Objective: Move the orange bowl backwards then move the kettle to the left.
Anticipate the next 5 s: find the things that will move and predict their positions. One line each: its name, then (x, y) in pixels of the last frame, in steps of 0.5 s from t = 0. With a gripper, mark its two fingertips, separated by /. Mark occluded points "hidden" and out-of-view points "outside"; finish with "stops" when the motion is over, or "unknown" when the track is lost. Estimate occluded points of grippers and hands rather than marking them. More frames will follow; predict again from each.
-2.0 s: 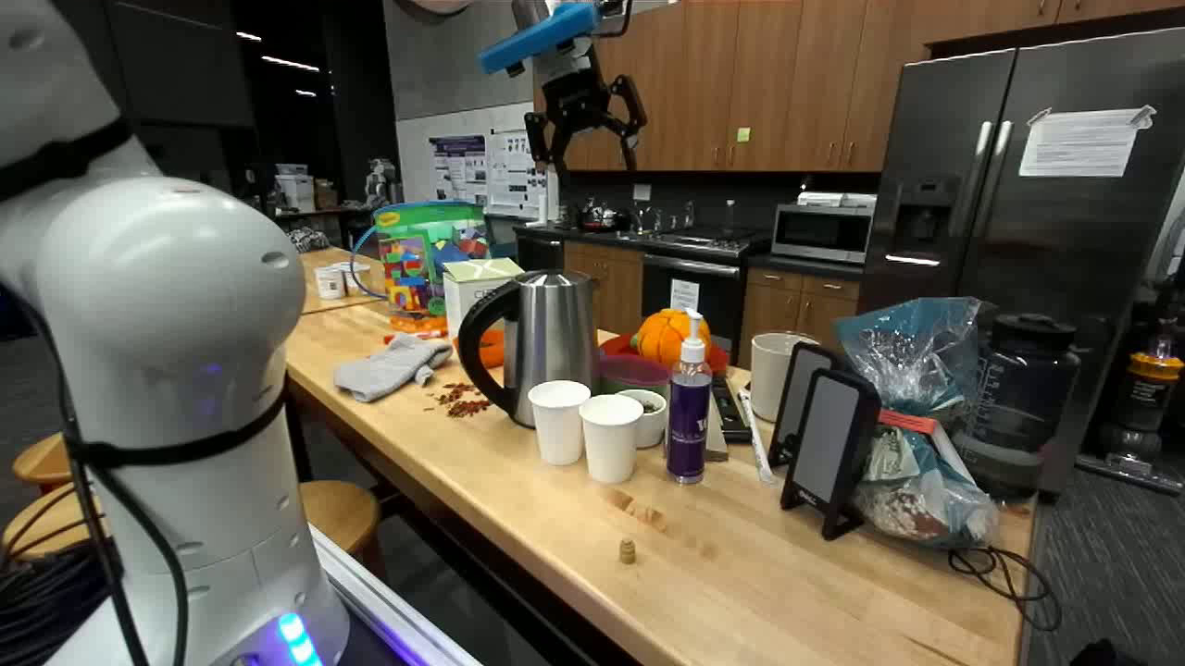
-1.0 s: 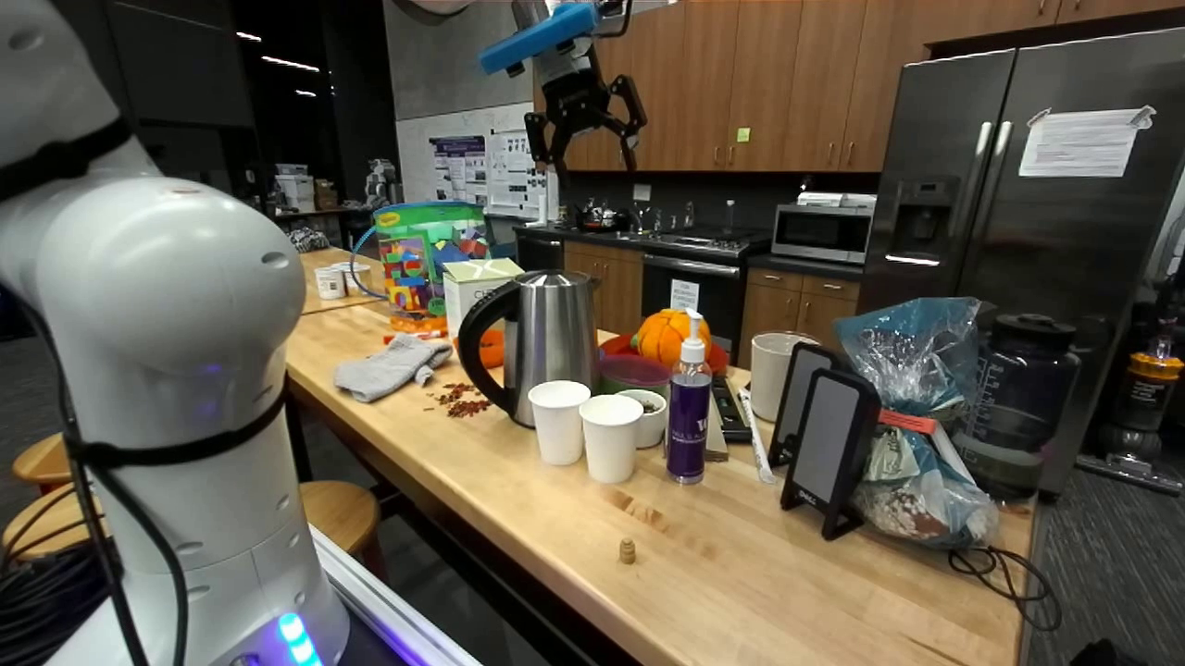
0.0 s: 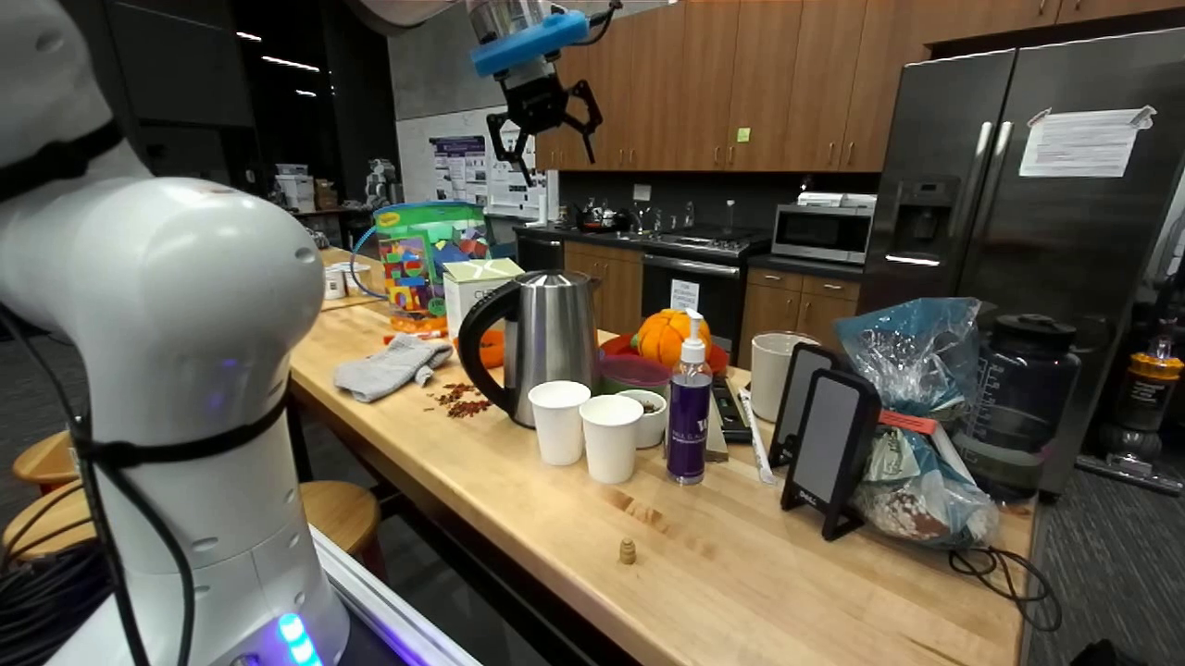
gripper: (591, 167)/(535, 188) (545, 184)/(492, 196) (513, 227)/(465, 237) (490, 253)/(445, 262) (487, 261)/(446, 275) (466, 277)/(426, 288) (467, 275)/(427, 286) (464, 281)/(429, 294) (446, 305)/(418, 318) (446, 317)/(424, 330) (457, 325)/(433, 337)

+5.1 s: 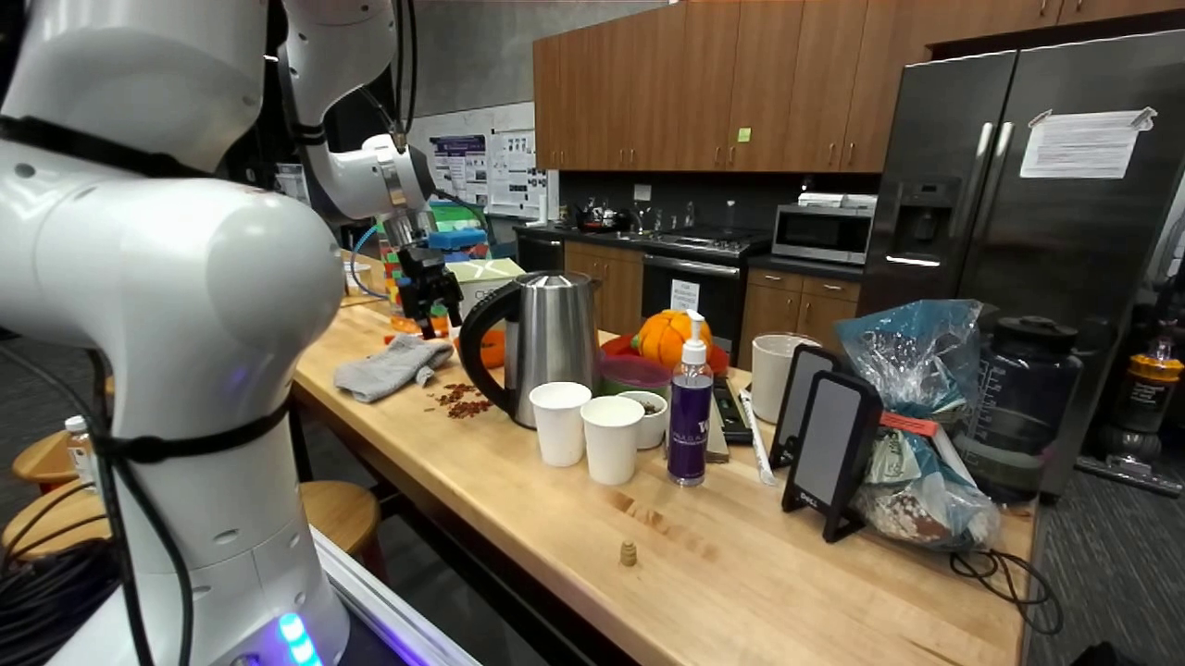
gripper: (458, 326)/(433, 338) (466, 338)/(440, 349) (473, 350)/(446, 361) (482, 348)/(454, 359) (487, 342)/(459, 353) (488, 346)/(460, 356) (499, 348)/(467, 359) (511, 346)/(476, 359) (503, 345)/(469, 358) (510, 340)/(477, 354) (520, 336)/(486, 351)

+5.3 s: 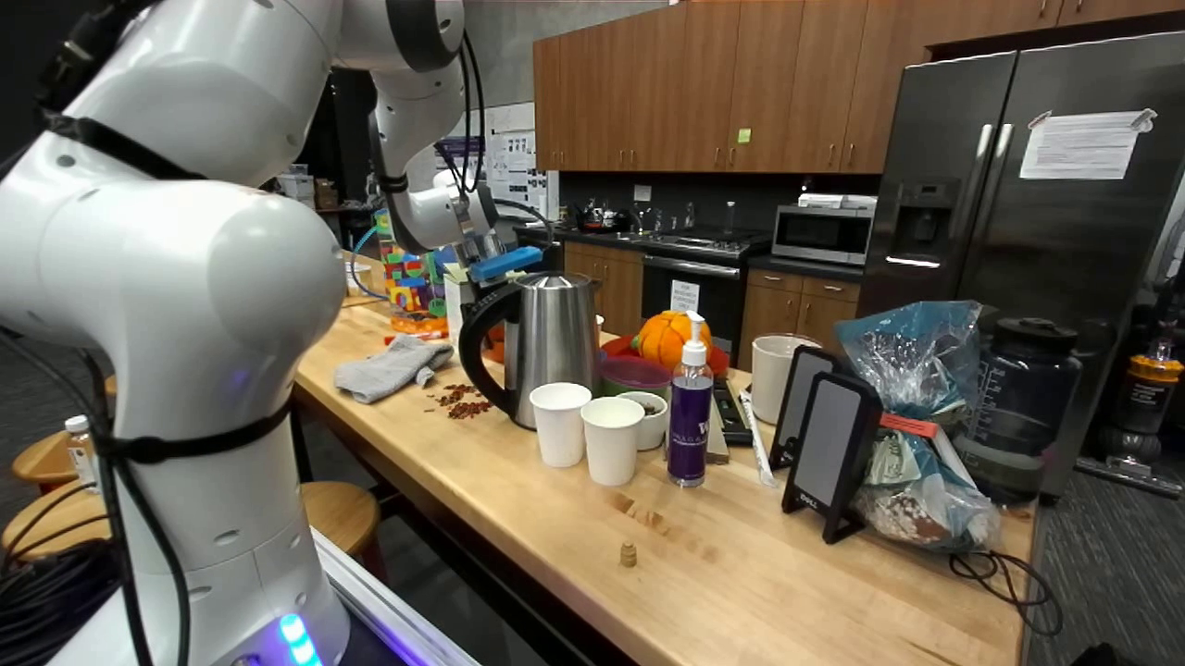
gripper: (526, 331)/(493, 347) (533, 332)/(498, 347) (535, 338)/(500, 351) (539, 336)/(504, 349) (545, 329)/(510, 343) (547, 330)/(514, 343) (550, 333)/(517, 346) (559, 327)/(526, 341) stops

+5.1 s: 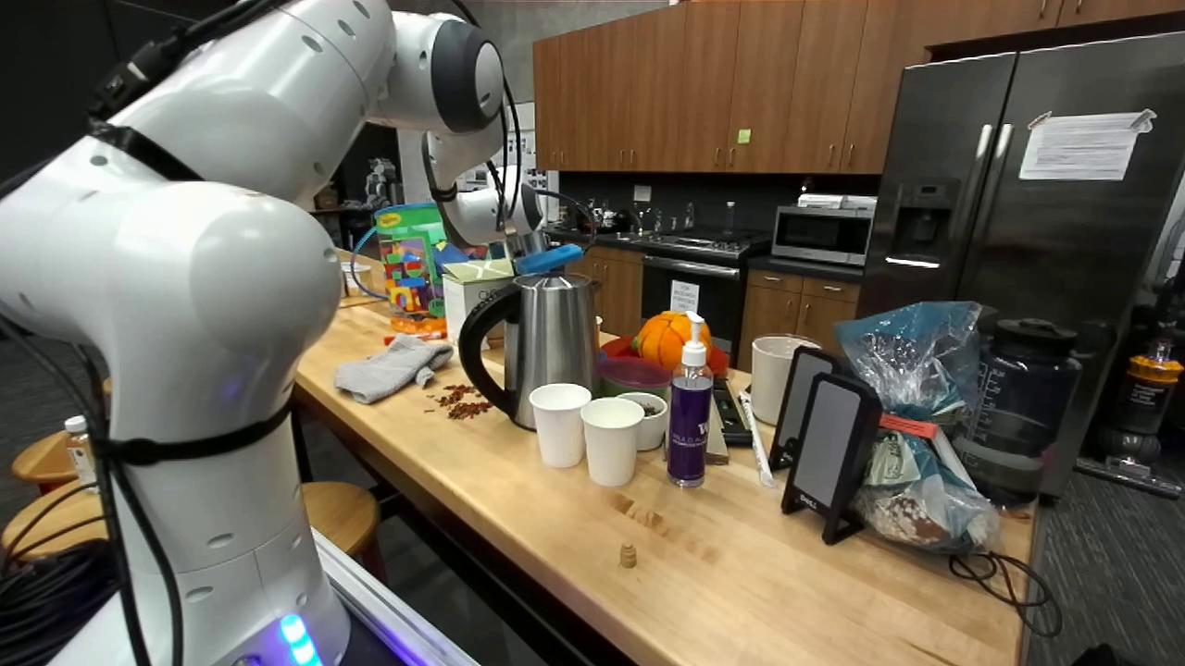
gripper: (562, 319)/(530, 332) (548, 299)/(515, 313) (533, 273)/(500, 288) (532, 248)/(500, 265) (558, 225)/(522, 245) (575, 220)/(531, 243) (583, 218)/(530, 245) (586, 236)/(527, 264) (567, 272)/(506, 293) (549, 286)/(493, 304) (538, 320)/(484, 334)

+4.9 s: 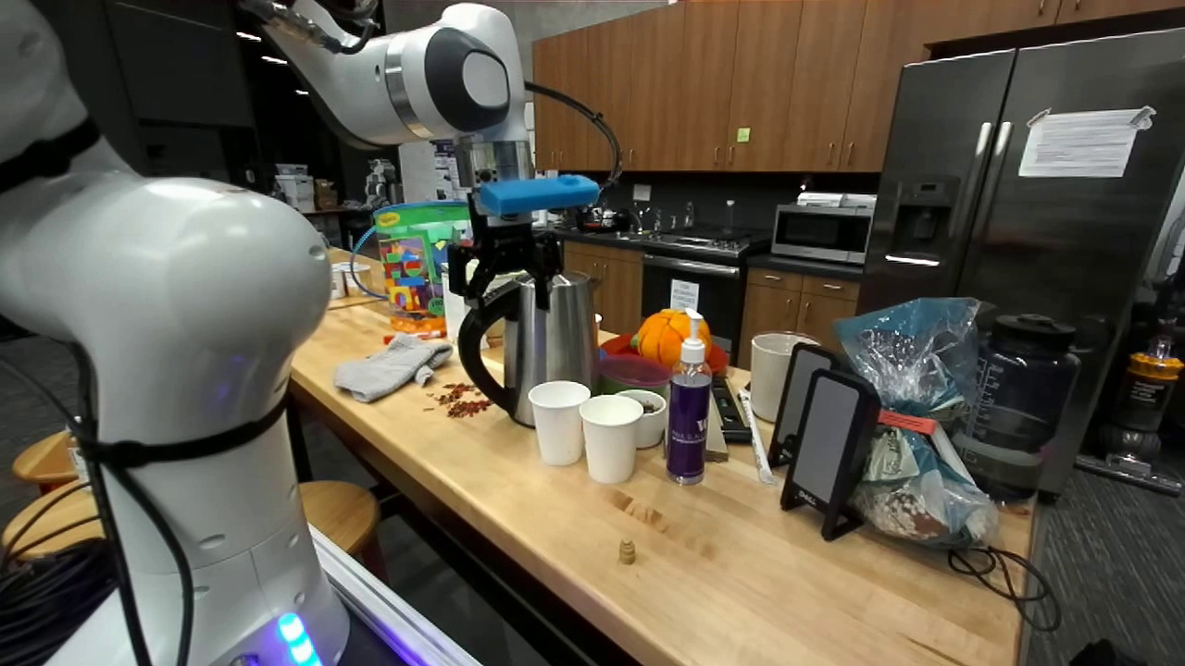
gripper: (541, 312)/(486, 327) (543, 323)/(488, 337) (558, 308)/(499, 322) (559, 324)/(500, 337) (562, 358)/(501, 369) (588, 350)/(529, 365) (602, 330)/(545, 349) (601, 325)/(549, 345) (593, 327)/(543, 346) (589, 325)/(540, 345) (578, 321)/(531, 342)

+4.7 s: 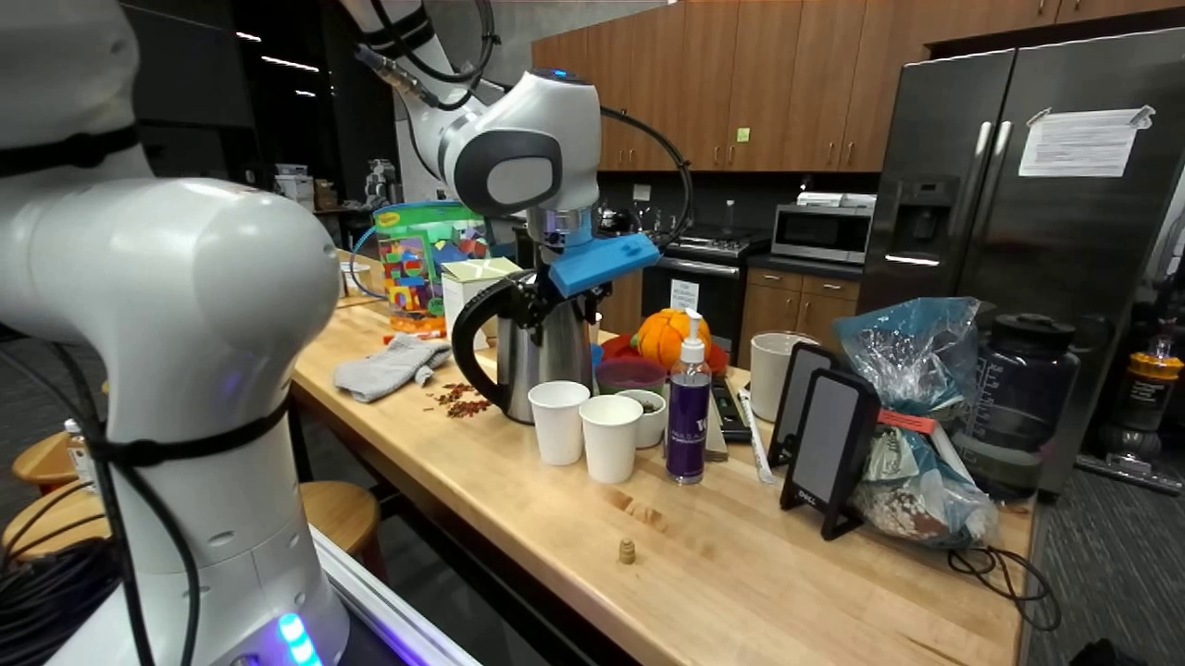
steel kettle with black handle: (528, 346) (517, 344) (513, 342) (509, 341) (504, 340) (497, 339) (490, 338) (484, 336) (480, 334) (475, 333) (470, 330)
gripper: (586, 324)/(538, 344) (574, 320)/(529, 341) (571, 320)/(527, 341) (567, 320)/(524, 341) (561, 318)/(520, 339) (554, 320)/(514, 340) (547, 323)/(509, 343) (544, 324)/(506, 344) (537, 318)/(501, 338) (531, 316)/(496, 334) (524, 314)/(492, 332)

